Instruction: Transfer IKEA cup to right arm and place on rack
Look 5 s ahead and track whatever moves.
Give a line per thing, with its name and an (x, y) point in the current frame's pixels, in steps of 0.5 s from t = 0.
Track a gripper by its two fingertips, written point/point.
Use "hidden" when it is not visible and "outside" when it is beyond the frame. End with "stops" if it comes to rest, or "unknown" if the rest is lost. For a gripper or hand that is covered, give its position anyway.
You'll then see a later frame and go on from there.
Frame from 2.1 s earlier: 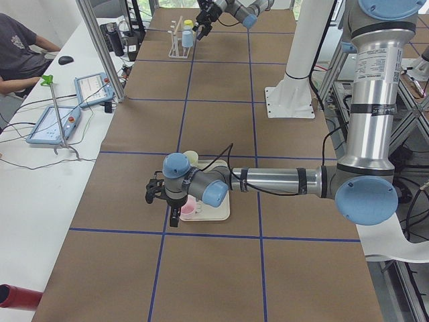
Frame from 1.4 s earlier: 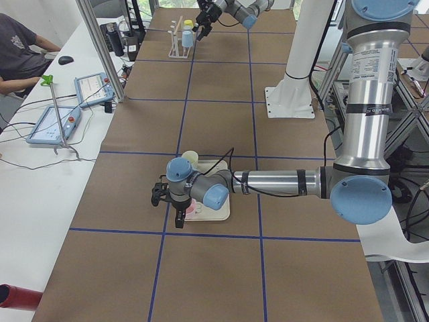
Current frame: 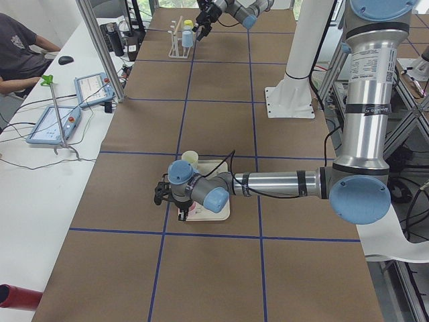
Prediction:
pink cup: (189, 209) (171, 195) (154, 180) (156, 145) (158, 109) (178, 77) (194, 59) (202, 52) (207, 48) (211, 46) (211, 45)
robot's left gripper: (186, 217)/(187, 211) (183, 209)/(184, 208) (159, 186)/(159, 185) (148, 156)/(148, 155) (161, 118)/(161, 117) (184, 82)/(184, 82) (199, 64)/(199, 64) (205, 60)/(205, 60) (212, 56)/(212, 56) (215, 53)/(214, 53) (215, 53)/(214, 53)
robot's right gripper: (194, 33)/(198, 41) (194, 33)/(198, 41) (194, 33)/(198, 41) (194, 32)/(198, 41) (195, 31)/(199, 40) (198, 28)/(202, 40) (204, 26)/(208, 40) (207, 27)/(212, 42) (206, 30)/(211, 45) stops

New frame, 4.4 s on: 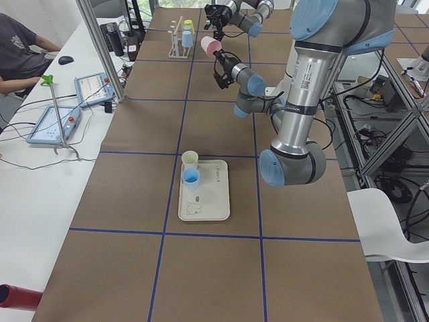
pink cup: (210, 46) (211, 45) (211, 45) (211, 44) (212, 43) (213, 42) (214, 41) (214, 40) (211, 38) (200, 36) (188, 33)
robot's left gripper: (214, 54)/(214, 53) (215, 53)/(214, 53) (215, 52)/(214, 52) (215, 51)/(215, 51) (216, 50)/(215, 50) (217, 49)/(217, 49) (217, 48)/(217, 47) (219, 50)/(217, 46) (221, 56)/(217, 43) (220, 62)/(216, 47) (208, 79)/(207, 61)
robot's right gripper: (206, 31)/(211, 45) (206, 32)/(211, 46) (206, 34)/(211, 48) (206, 34)/(211, 48) (206, 34)/(211, 49) (206, 34)/(211, 49) (206, 35)/(211, 49) (206, 38)/(210, 48) (203, 35)/(207, 46) (190, 31)/(193, 41) (178, 31)/(180, 36)

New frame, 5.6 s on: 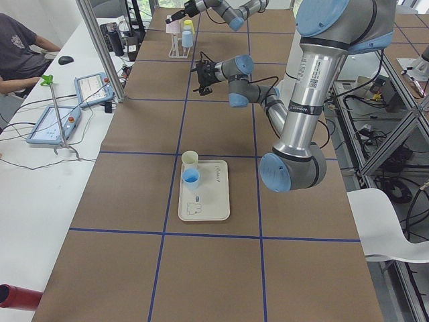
pink cup: (173, 26) (167, 17) (164, 11) (165, 12) (168, 14) (171, 16) (174, 19) (174, 22) stops
robot's left gripper: (194, 91)/(191, 73) (195, 100)/(191, 83) (197, 100)/(193, 84) (198, 100)/(193, 84) (198, 100)/(194, 84) (198, 100)/(194, 84) (198, 100)/(194, 84) (198, 100)/(194, 84) (199, 99)/(194, 83) (201, 100)/(196, 84) (200, 118)/(198, 104)
robot's right gripper: (166, 23)/(169, 22) (160, 12)/(163, 7) (156, 9)/(158, 4) (159, 12)/(161, 6) (162, 14)/(163, 8) (165, 15)/(167, 10) (166, 18)/(168, 12) (167, 19)/(168, 13) (167, 20)/(169, 12) (163, 9)/(164, 3) outside

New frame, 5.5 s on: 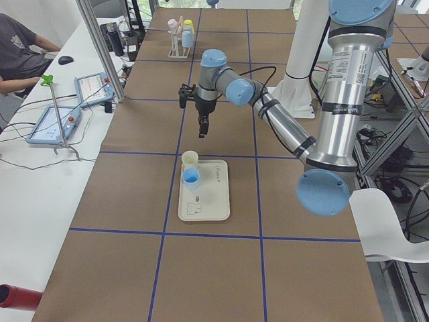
blue cup: (191, 178) (191, 178) (191, 178) (191, 178) (191, 178) (191, 178) (191, 178) (190, 171) (182, 149) (174, 127) (169, 103)
robot's left gripper: (199, 147)/(200, 131) (190, 172)/(192, 154) (186, 187)/(188, 169) (187, 191)/(187, 173) (190, 192)/(190, 175) (191, 193)/(191, 180) (191, 186)/(191, 185) (192, 180)/(192, 180) (183, 165)/(183, 165) (172, 137)/(171, 136) (179, 103)/(179, 103)
robot's right gripper: (165, 2)/(169, 6) (171, 7)/(176, 15) (179, 17)/(184, 26) (181, 21)/(186, 30) (181, 22)/(186, 30) (181, 22)/(186, 30) (181, 21)/(186, 30) (182, 19)/(186, 28) (183, 20)/(187, 29) (184, 21)/(188, 31) (186, 22)/(191, 32)

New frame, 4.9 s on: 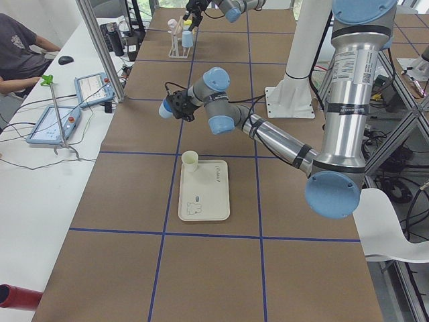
blue cup: (167, 108) (186, 73) (199, 47) (199, 43) (197, 46) (197, 46) (199, 45) (201, 43) (202, 42) stops
robot's left gripper: (177, 108)/(177, 108) (197, 73)/(197, 73) (206, 53)/(206, 53) (204, 50)/(204, 49) (202, 52)/(202, 52) (202, 54)/(202, 54) (205, 52)/(205, 51) (206, 50)/(206, 50) (207, 50)/(207, 49) stops
robot's right gripper: (185, 22)/(190, 32) (191, 25)/(196, 36) (193, 24)/(198, 37) (193, 23)/(199, 37) (194, 31)/(199, 45) (194, 32)/(200, 46) (195, 34)/(201, 48) stops

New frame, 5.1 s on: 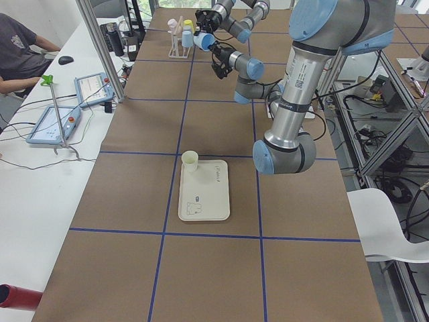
blue cup: (204, 41) (197, 38) (189, 34) (178, 28) (170, 23) (164, 18) (159, 14) (161, 17) (164, 19) (167, 20) (169, 21)
robot's left gripper: (209, 48)/(209, 48) (211, 55)/(206, 46) (213, 58)/(206, 44) (210, 71)/(207, 54) (209, 91)/(207, 73) (199, 105)/(196, 88) (195, 122)/(191, 104) (194, 130)/(191, 112) stops
robot's right gripper: (196, 37)/(201, 50) (196, 39)/(200, 49) (187, 33)/(190, 43) (170, 24)/(172, 29) (161, 18)/(163, 18) (157, 15)/(159, 11) (154, 15)/(156, 10) (156, 18)/(158, 13) (160, 20)/(161, 14) (163, 21)/(163, 15) (164, 24)/(165, 18)

